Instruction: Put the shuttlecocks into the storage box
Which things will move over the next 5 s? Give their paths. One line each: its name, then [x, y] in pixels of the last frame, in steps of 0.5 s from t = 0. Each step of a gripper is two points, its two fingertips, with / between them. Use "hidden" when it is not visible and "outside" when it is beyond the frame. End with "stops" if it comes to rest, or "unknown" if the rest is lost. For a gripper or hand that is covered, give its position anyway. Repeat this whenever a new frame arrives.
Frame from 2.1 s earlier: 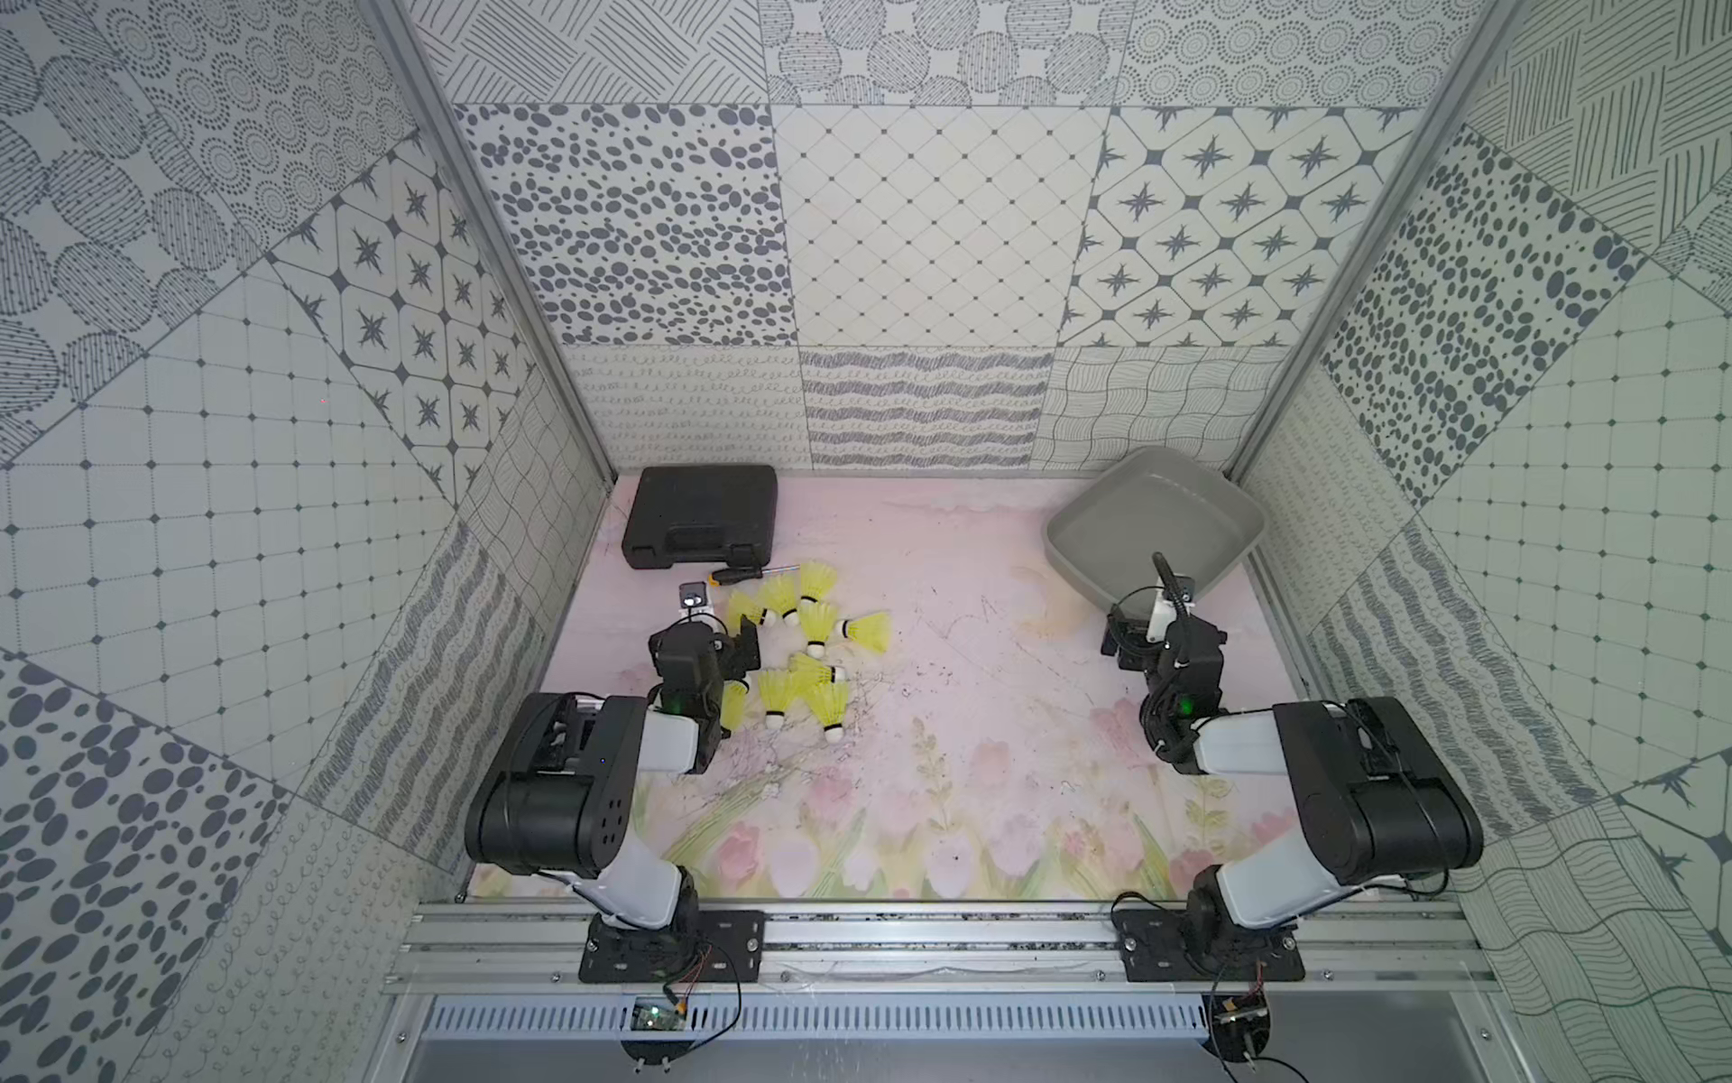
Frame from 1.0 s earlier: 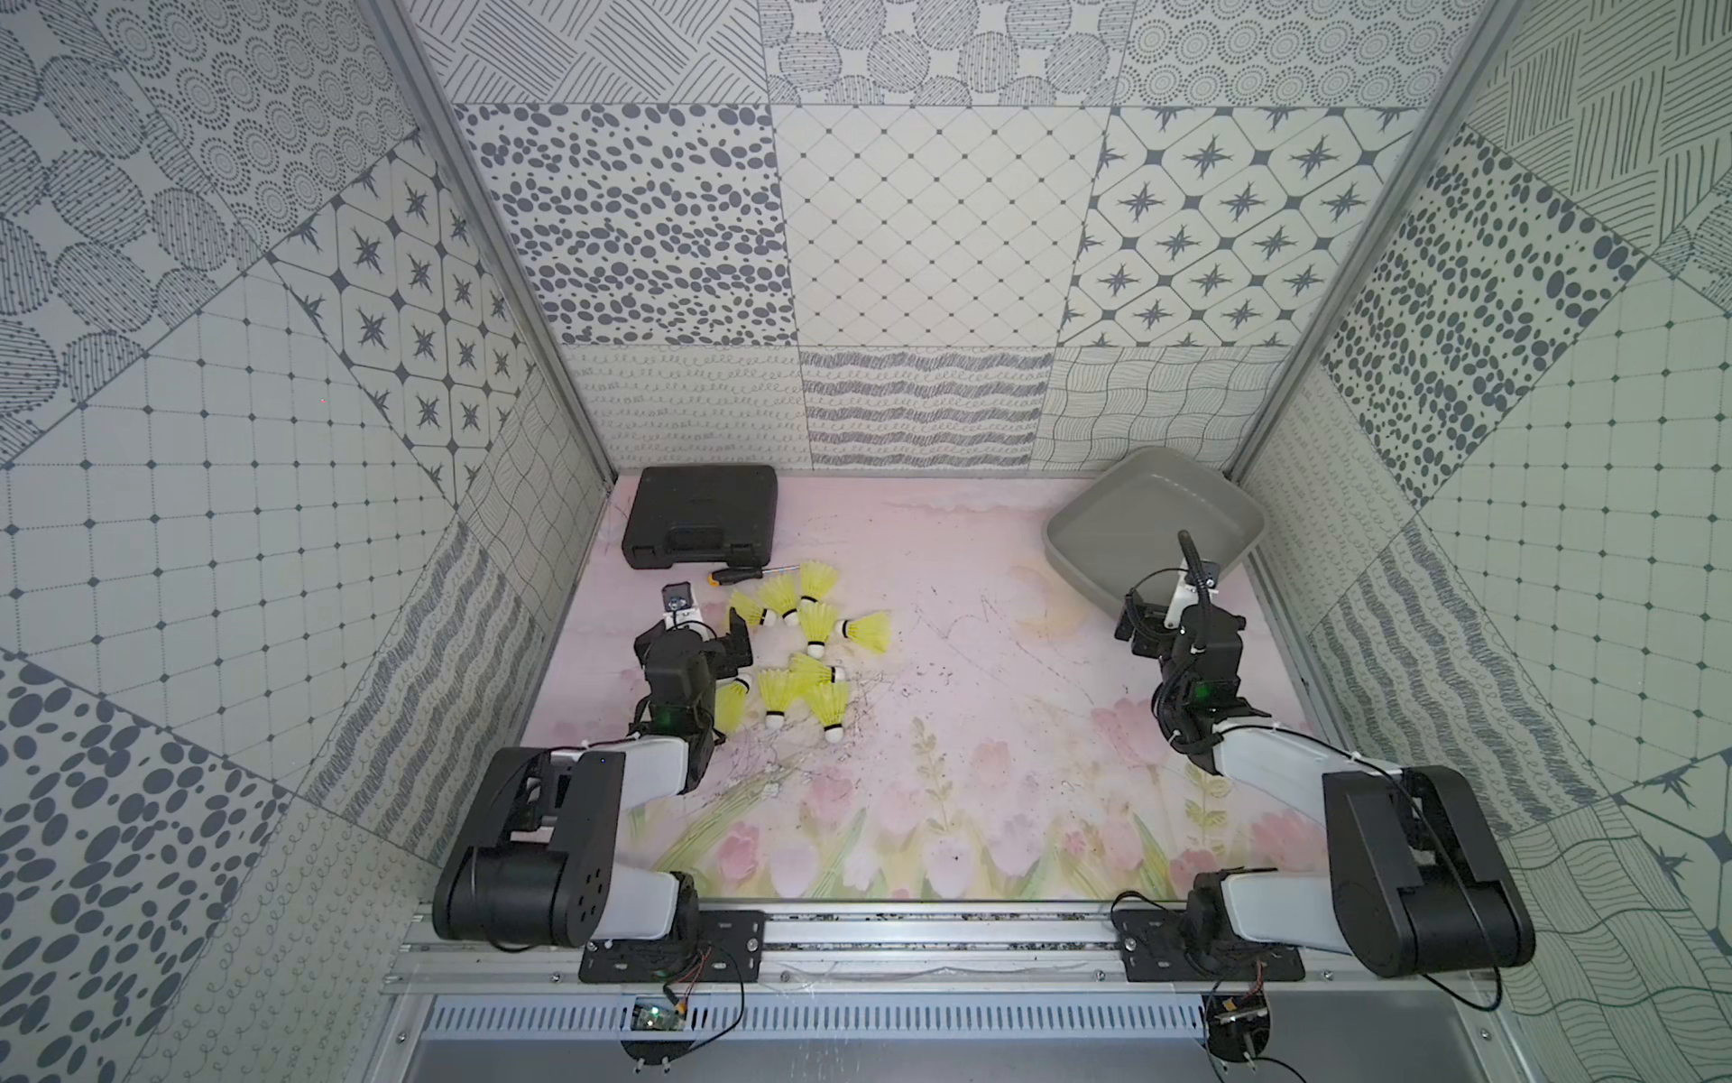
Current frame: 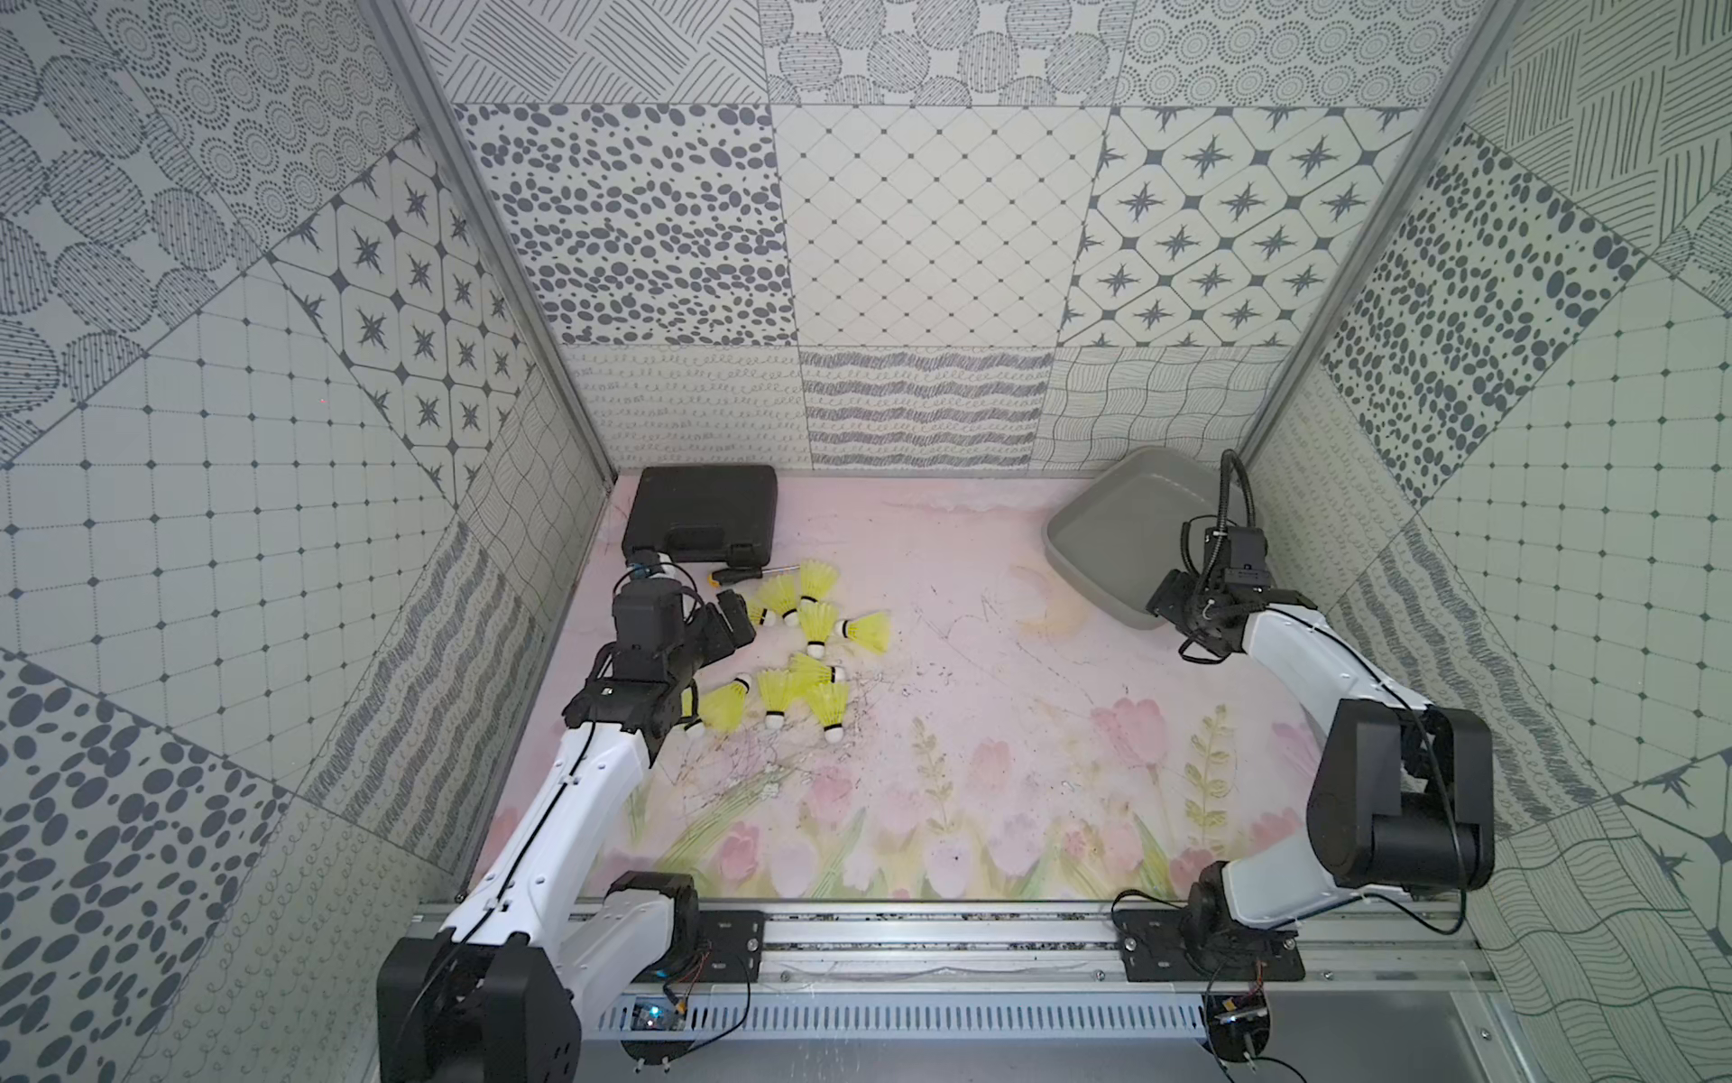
gray storage box: [1156, 536] [1156, 536] [1122, 556] [1058, 598] [1001, 639] [988, 655] stops
yellow shuttlecock: [866, 631] [866, 631] [866, 631] [866, 631] [866, 631] [866, 631] [866, 631] hidden hidden hidden [896, 593]
robot's left gripper: [677, 630]/[738, 602] [687, 645]/[747, 615] [696, 643]/[755, 614] [712, 654]/[770, 626] [732, 662]/[790, 637] [761, 661]/[814, 643] [820, 640]/[864, 635] [853, 630]/[884, 633] [857, 626]/[877, 630] [861, 619]/[862, 619] [867, 593]/[868, 593]
robot's right gripper: [1160, 599]/[1202, 627] [1165, 609]/[1188, 624] [1171, 627]/[1178, 631] [1121, 669]/[1128, 672] [1087, 717]/[1094, 719] [1072, 733]/[1083, 736] [1065, 723]/[1106, 733] [1064, 697]/[1106, 704] [1066, 694]/[1109, 701] [1057, 683]/[1099, 688] [1003, 656]/[1037, 639]

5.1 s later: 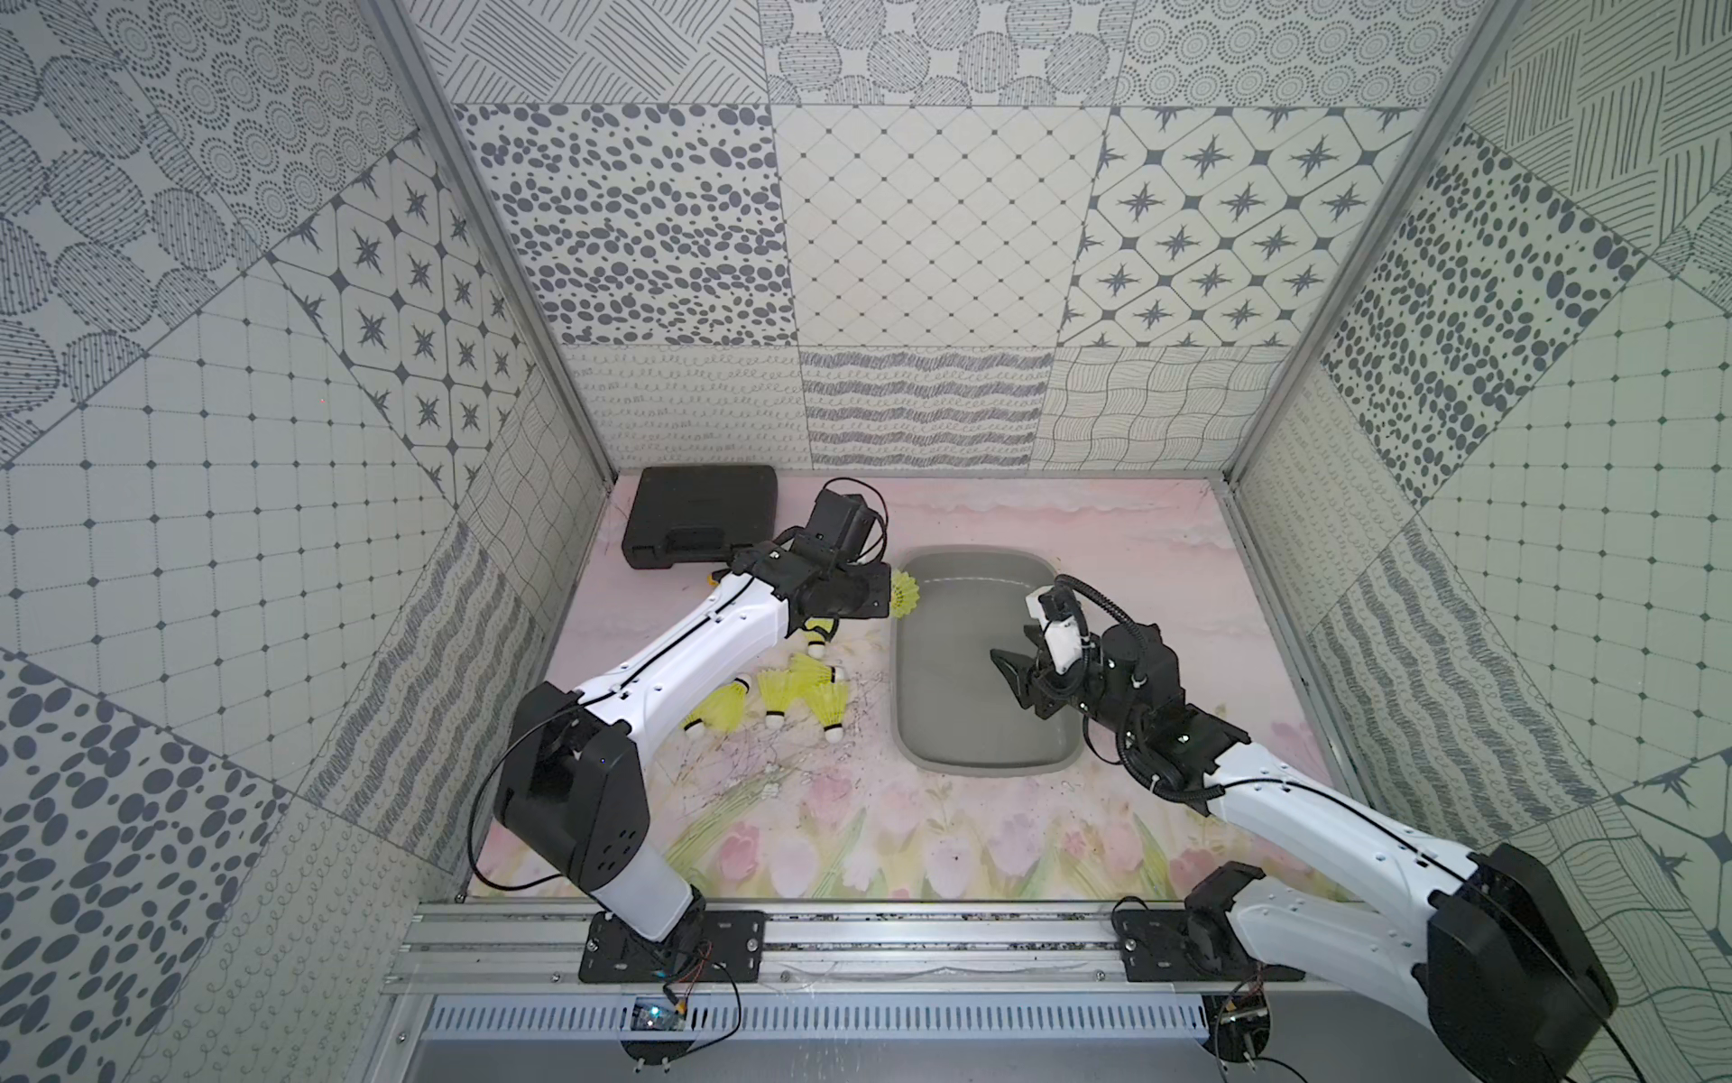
yellow shuttlecock: [896, 593] [922, 596] [943, 599] [948, 601] [951, 602] [958, 608] [958, 616] [959, 622] [962, 627] [960, 623] [955, 608]
robot's left gripper: [875, 594]/[875, 594] [916, 605]/[917, 604] [936, 609]/[936, 608] [938, 611]/[938, 611] [939, 612]/[940, 611] [914, 586]/[942, 578] [905, 592]/[938, 606] [927, 620]/[949, 650] [950, 627]/[956, 640] [954, 637]/[955, 638] [953, 609]/[953, 610]
robot's right gripper: [990, 655]/[1022, 633] [951, 657]/[971, 628] [942, 641]/[960, 614] [948, 632]/[969, 606] [952, 625]/[963, 611] [956, 634]/[967, 621] [952, 647]/[962, 634] [951, 659]/[960, 646] [954, 666]/[963, 654] [954, 663]/[966, 648] [996, 630]/[1030, 611]

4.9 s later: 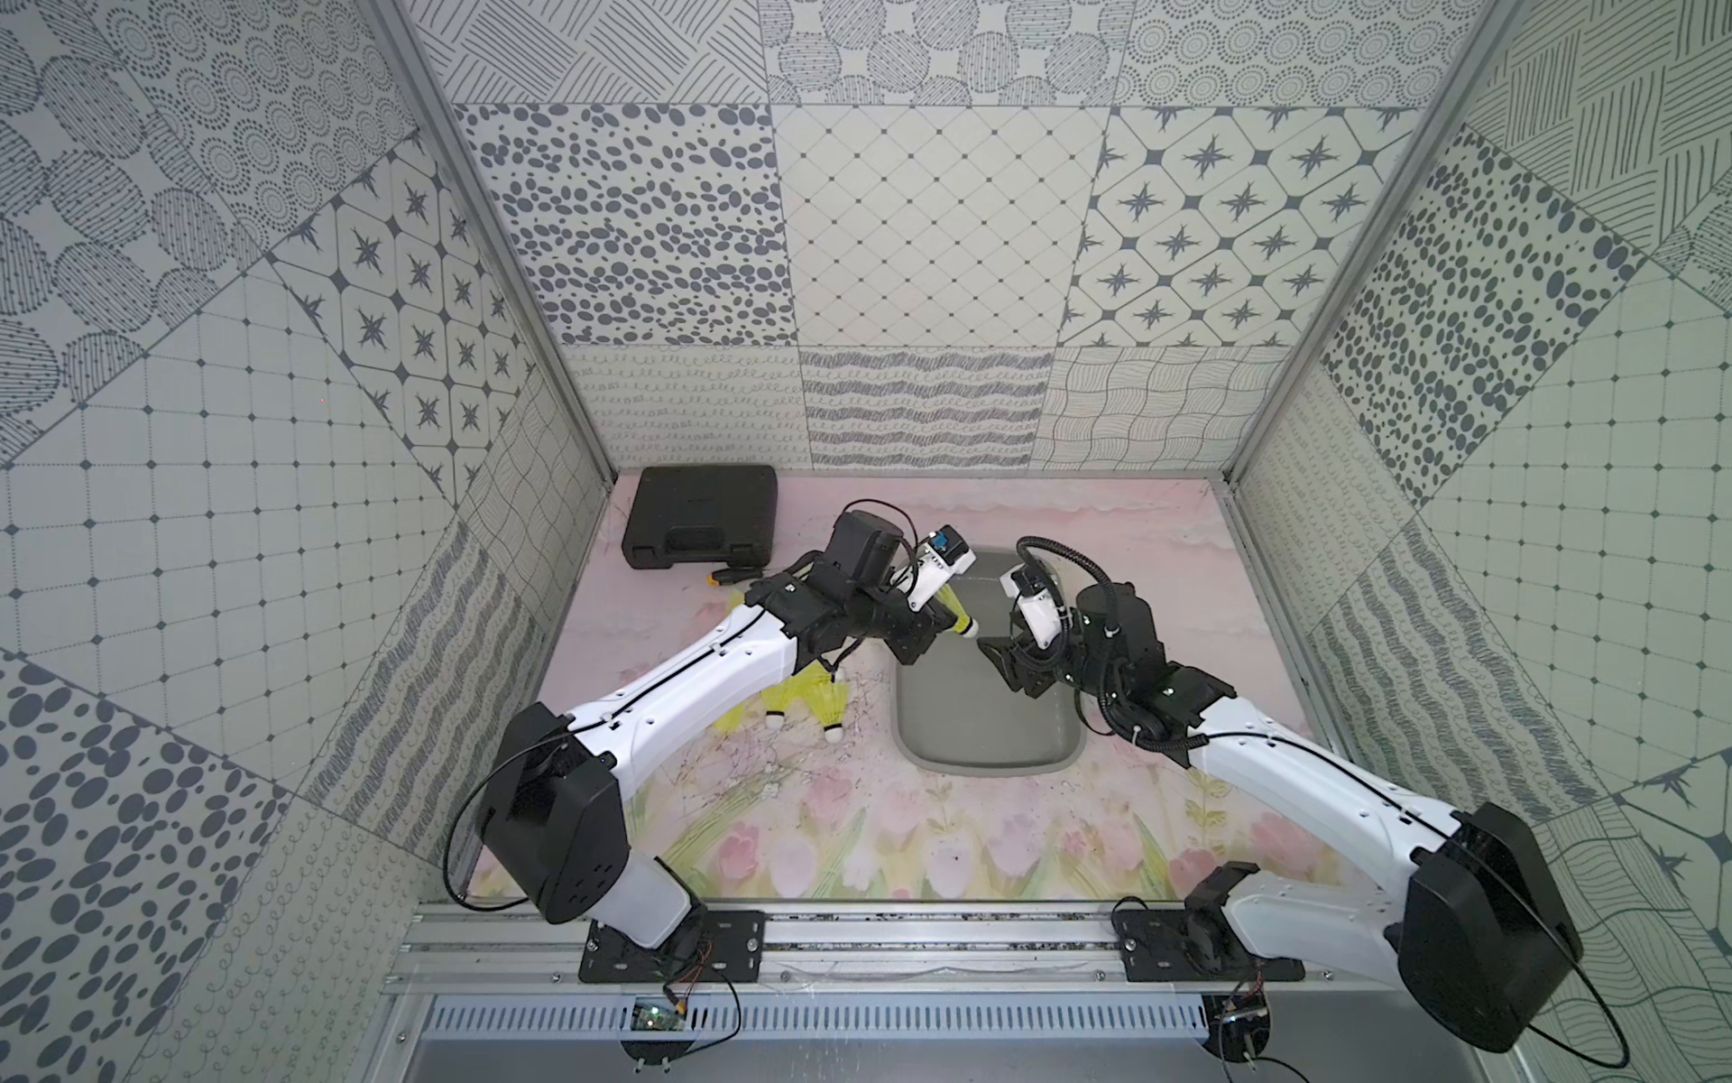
yellow shuttlecock: [953, 612] [966, 590] [993, 588] [1008, 591] stops
robot's left gripper: [953, 619]/[953, 620] [968, 588]/[968, 588] [994, 585]/[994, 585] [1018, 581]/[1019, 581] [1024, 589]/[1024, 589] [1017, 595]/[1027, 591] [1012, 592]/[1026, 587] [1013, 590]/[1028, 585] [1006, 588]/[1030, 581] [971, 580]/[999, 575] [870, 608]/[904, 603]
robot's right gripper: [979, 642]/[1011, 618] [1045, 630]/[1081, 631] [1052, 652]/[1083, 657] [1047, 659]/[1073, 663] [1044, 659]/[1070, 663] [1044, 660]/[1071, 663] [1045, 659]/[1073, 662] [1048, 659]/[1077, 663] [1054, 654]/[1087, 658] [1067, 649]/[1105, 653] [1066, 643]/[1102, 642]

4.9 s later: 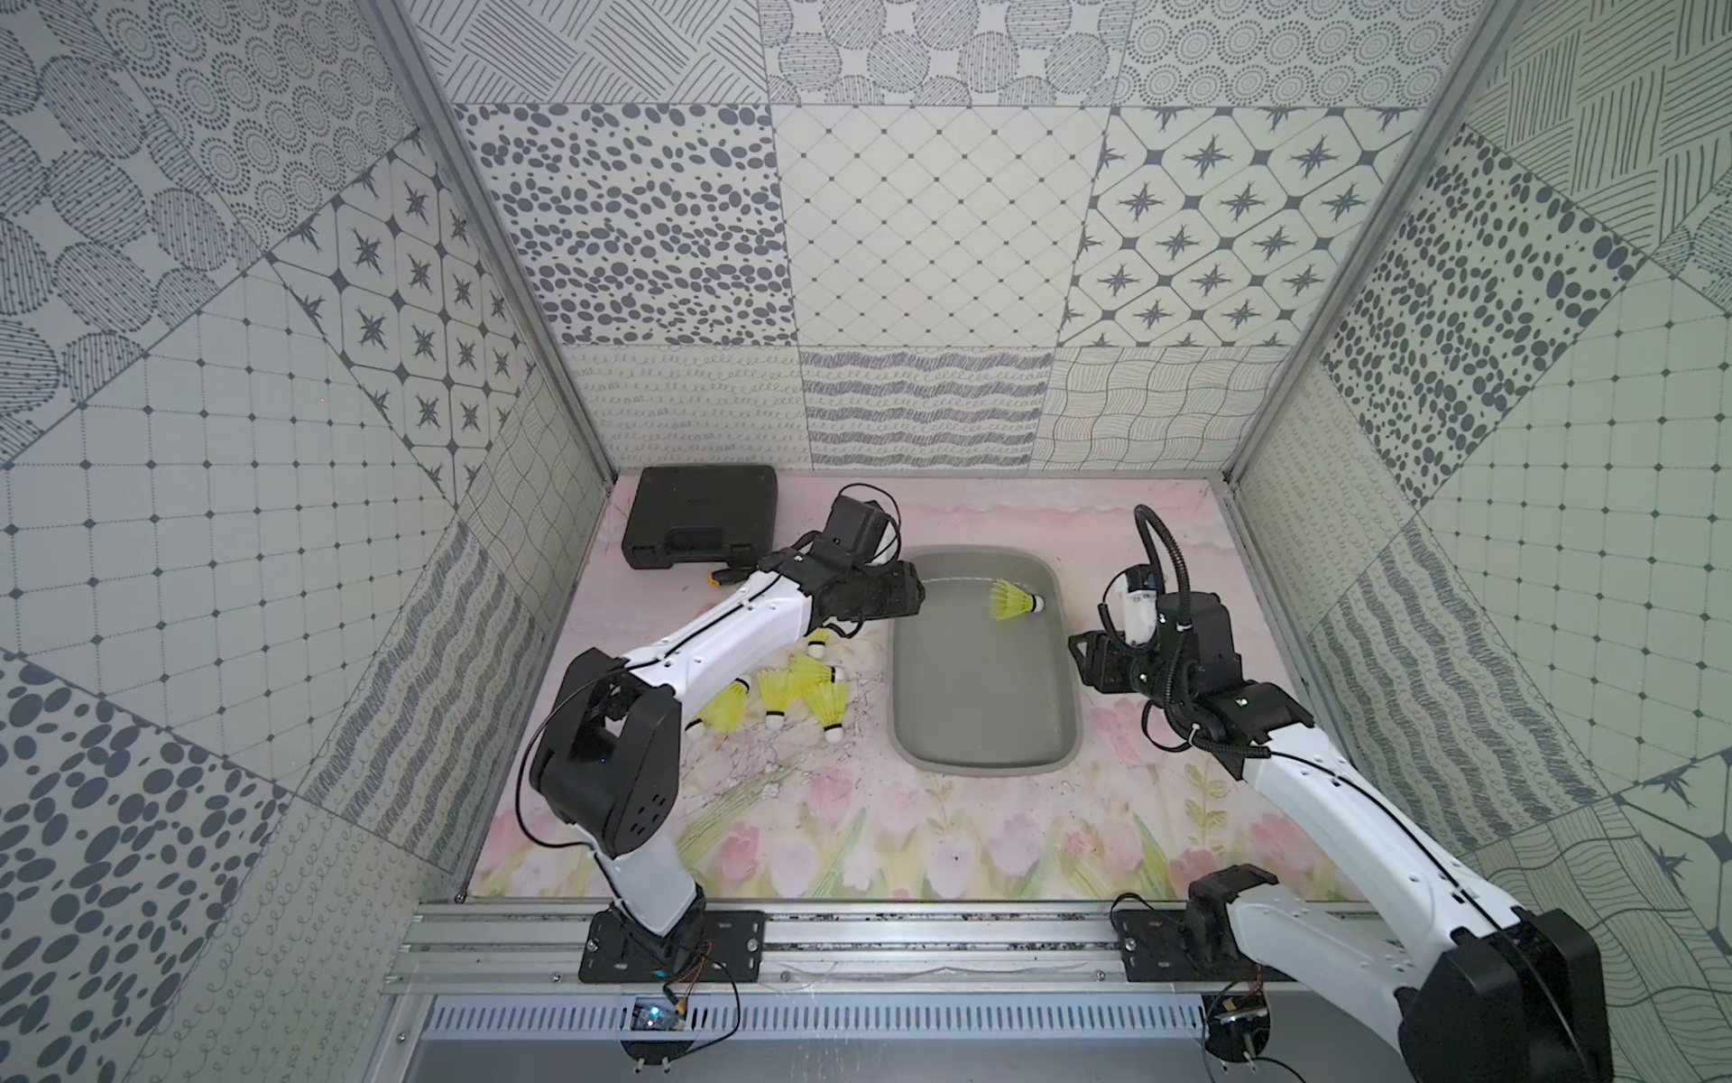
yellow shuttlecock: [828, 709] [828, 709] [828, 709] hidden [834, 705] [835, 689] [845, 645] [859, 624] [869, 620] [882, 619] [896, 618]
robot's left gripper: [890, 599]/[923, 594] [810, 653]/[850, 649] [780, 724]/[827, 714] [807, 725]/[847, 713] [828, 704]/[855, 695] [831, 687]/[844, 682] [846, 640]/[857, 633] [863, 625]/[873, 617] [869, 619]/[878, 611] stops
robot's right gripper: [1069, 642]/[1106, 642] [1060, 648]/[1095, 645] [1060, 649]/[1095, 647] [1061, 647]/[1097, 644] [1060, 647]/[1096, 644] [1037, 655]/[1070, 647] [949, 685]/[975, 667] [877, 688]/[900, 672] [865, 663]/[892, 650] [870, 649]/[885, 642] [874, 648]/[887, 642]

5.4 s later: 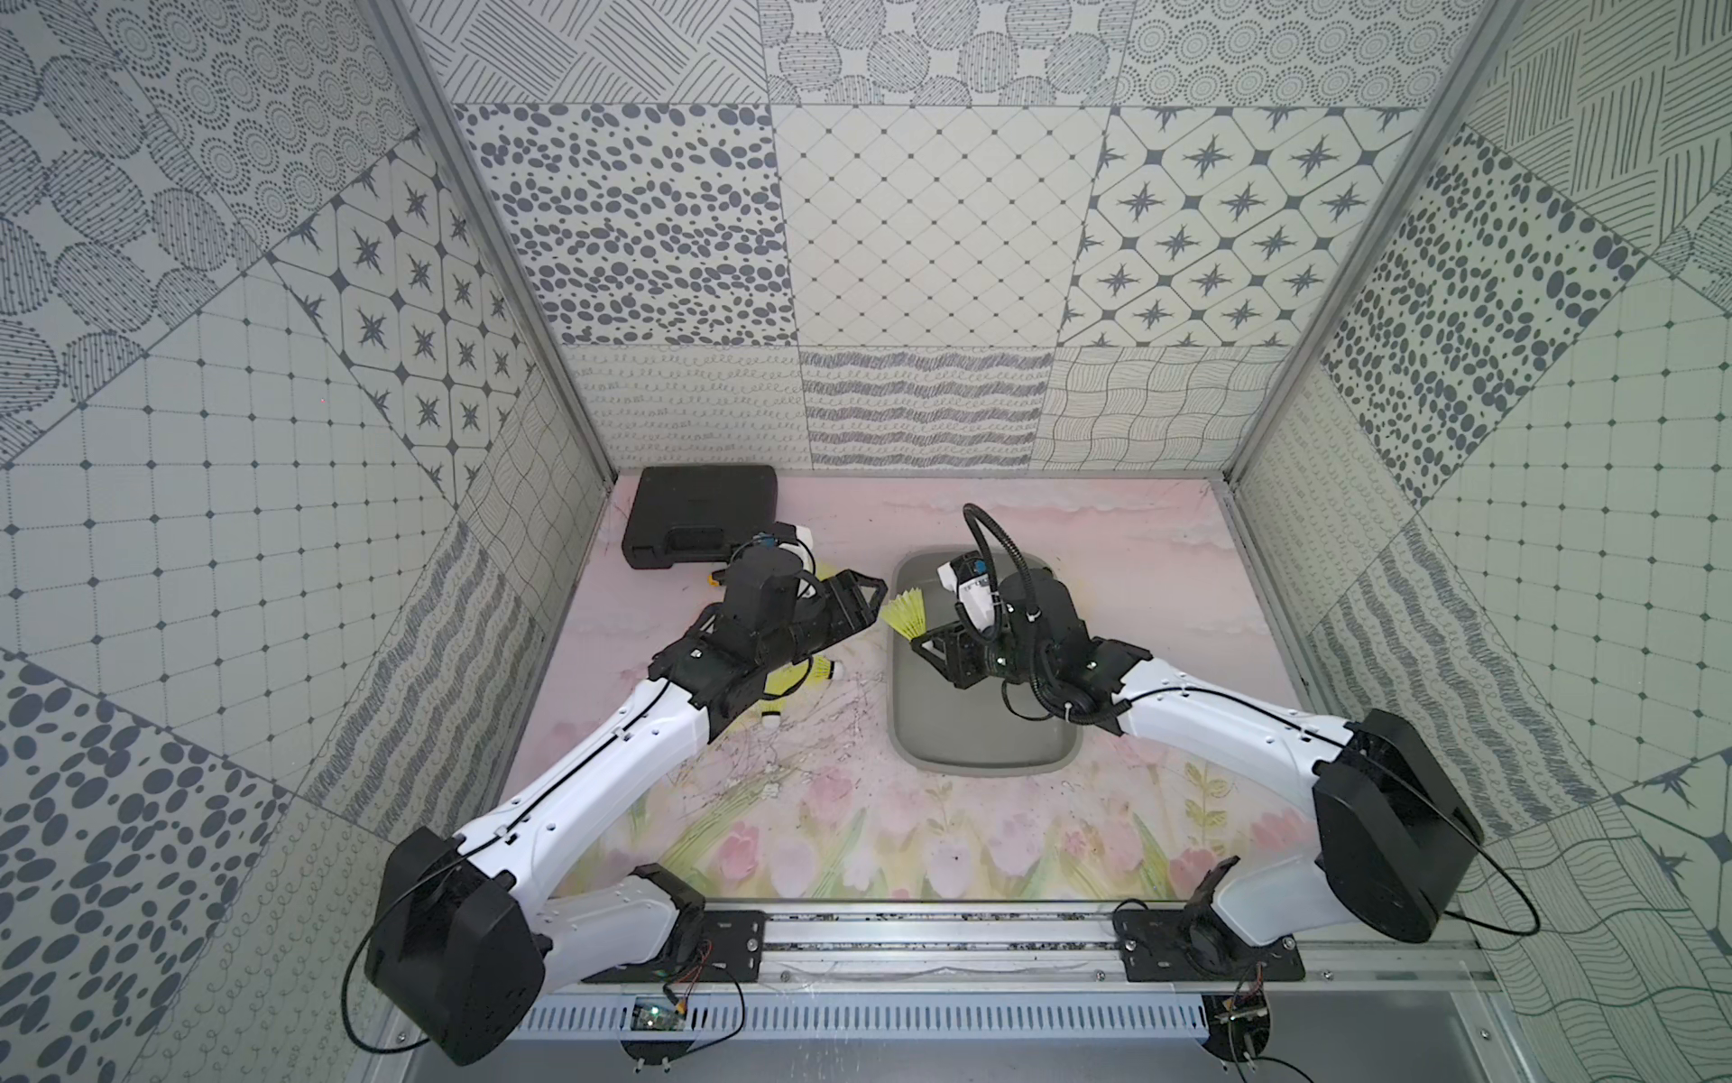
yellow shuttlecock: [907, 617] [926, 625] [928, 634] [923, 641] [934, 639] [971, 644] [999, 642] [1005, 642] [1011, 639] stops
robot's left gripper: [849, 604]/[883, 586] [881, 596]/[915, 603] [904, 624]/[922, 633] [918, 637]/[918, 637] [928, 633]/[928, 633] [965, 635]/[965, 635] [995, 635]/[995, 635] [1003, 634]/[1003, 634] [1012, 631]/[1012, 631] [1017, 625]/[1018, 625] [1016, 623]/[1024, 618]
robot's right gripper: [911, 646]/[923, 641] [934, 655]/[945, 646] [937, 660]/[947, 651] [938, 666]/[951, 655] [990, 647]/[1020, 635] [1062, 659]/[1097, 662] [1063, 671]/[1088, 674] [1057, 673]/[1080, 676] stops

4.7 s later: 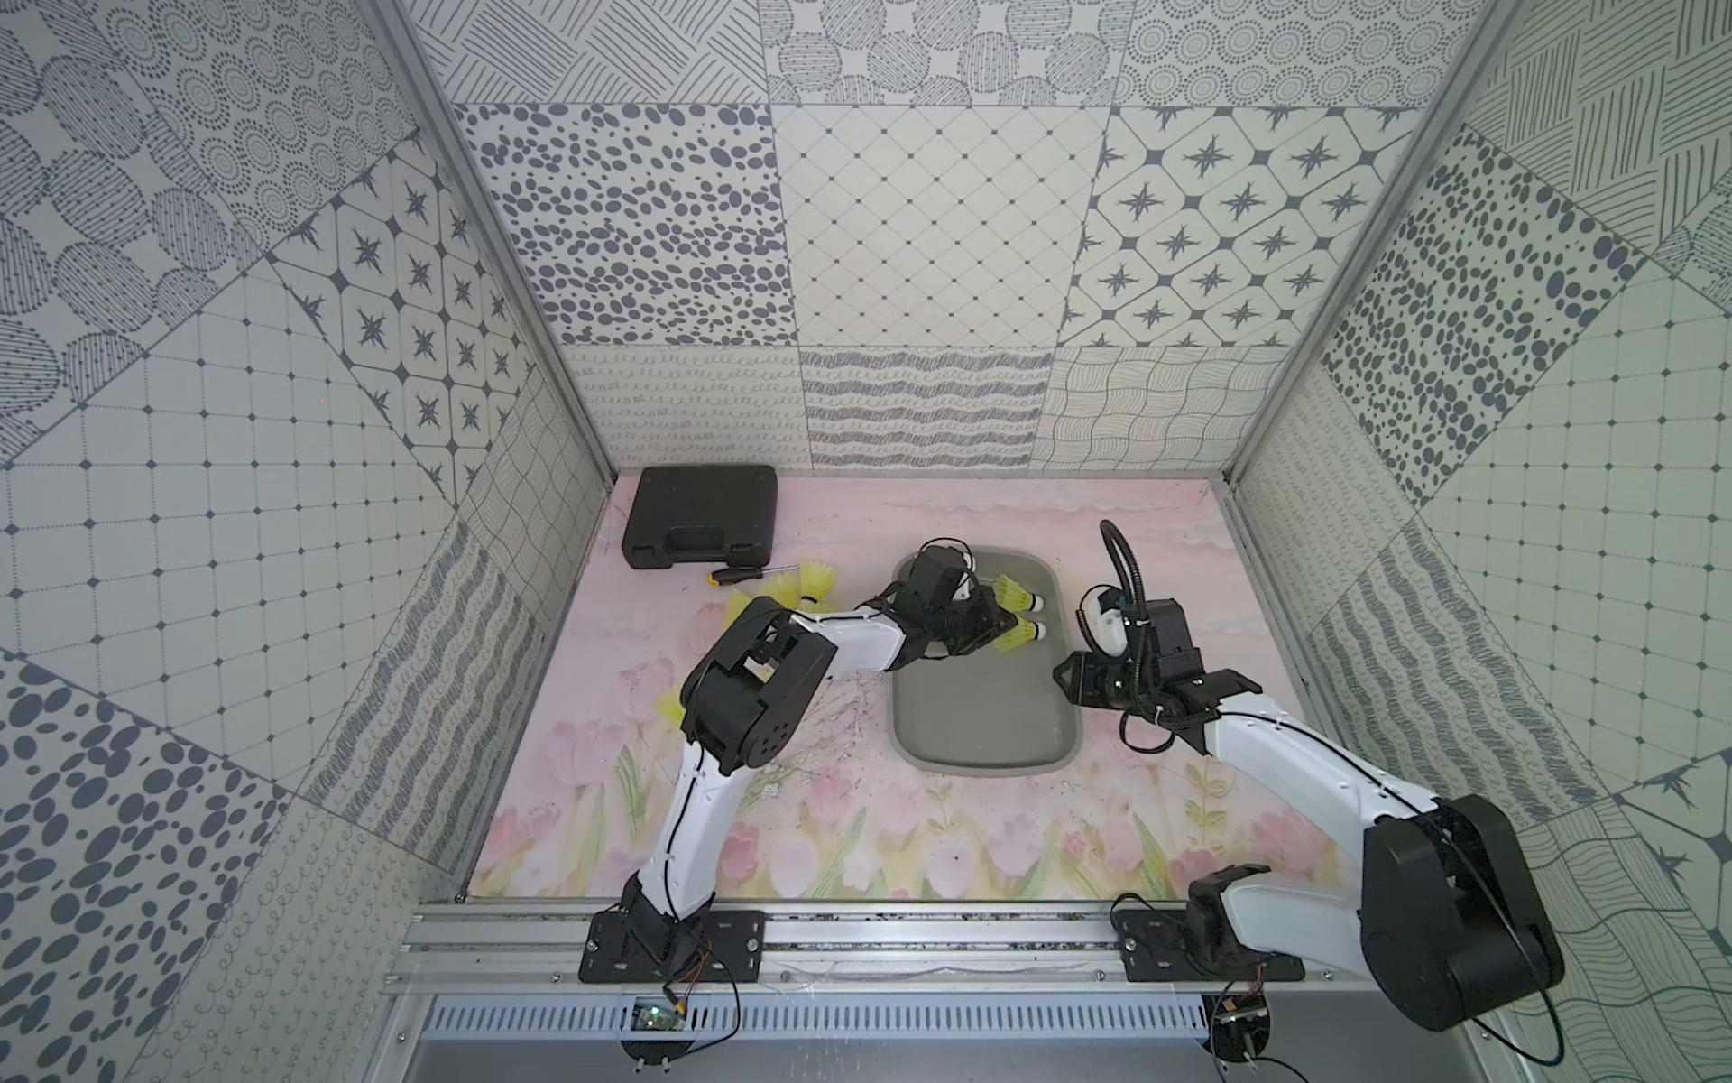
robot's left gripper: [1018, 623]/[1019, 622] [1013, 626]/[1023, 619] [1010, 628]/[1021, 620] [1015, 619]/[1025, 613] [1006, 625]/[1021, 615] [964, 610]/[985, 599] [844, 601]/[874, 588] [769, 631]/[805, 618] [773, 644]/[802, 637] [790, 654]/[811, 650] [810, 647]/[811, 647]
robot's right gripper: [1053, 674]/[1075, 677] [1053, 674]/[1075, 677] [1054, 674]/[1076, 677] [1054, 674]/[1077, 677] [1055, 674]/[1078, 677] [1065, 658]/[1097, 661] [1079, 646]/[1113, 648] stops

